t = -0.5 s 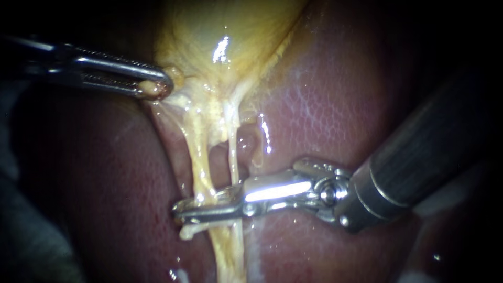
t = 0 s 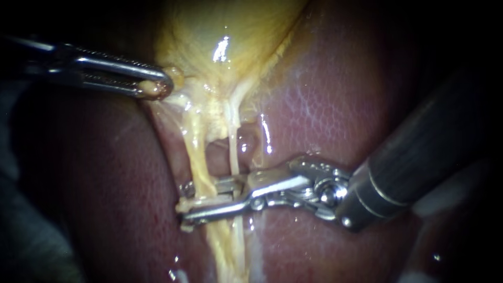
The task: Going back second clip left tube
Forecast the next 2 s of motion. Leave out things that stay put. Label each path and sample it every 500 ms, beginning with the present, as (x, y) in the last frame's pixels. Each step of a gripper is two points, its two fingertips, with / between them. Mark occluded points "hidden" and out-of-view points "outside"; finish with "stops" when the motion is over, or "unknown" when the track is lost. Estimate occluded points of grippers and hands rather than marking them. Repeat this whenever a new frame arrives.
white surgical clip: (204, 204) (203, 203) (203, 203) (207, 204) (219, 208)
white surgical clip: (206, 221) (206, 219) (206, 219) (211, 221) (221, 223)
yellow-green gallbladder: (226, 49) (226, 49) (226, 49) (229, 51) (237, 55)
thick yellowish tube: (207, 199) (206, 198) (206, 198) (211, 200) (222, 204)
thin white tube: (236, 189) (241, 189) (235, 189) (240, 190) (248, 194)
left forceps gripper: (172, 82)/(167, 94) (172, 82)/(167, 94) (171, 82)/(166, 94) (178, 86)/(172, 98) (194, 95)/(188, 106)
right clip applier gripper: (182, 189)/(182, 219) (214, 178)/(210, 219) (287, 143)/(284, 195) (299, 143)/(299, 197) (299, 143)/(299, 197)

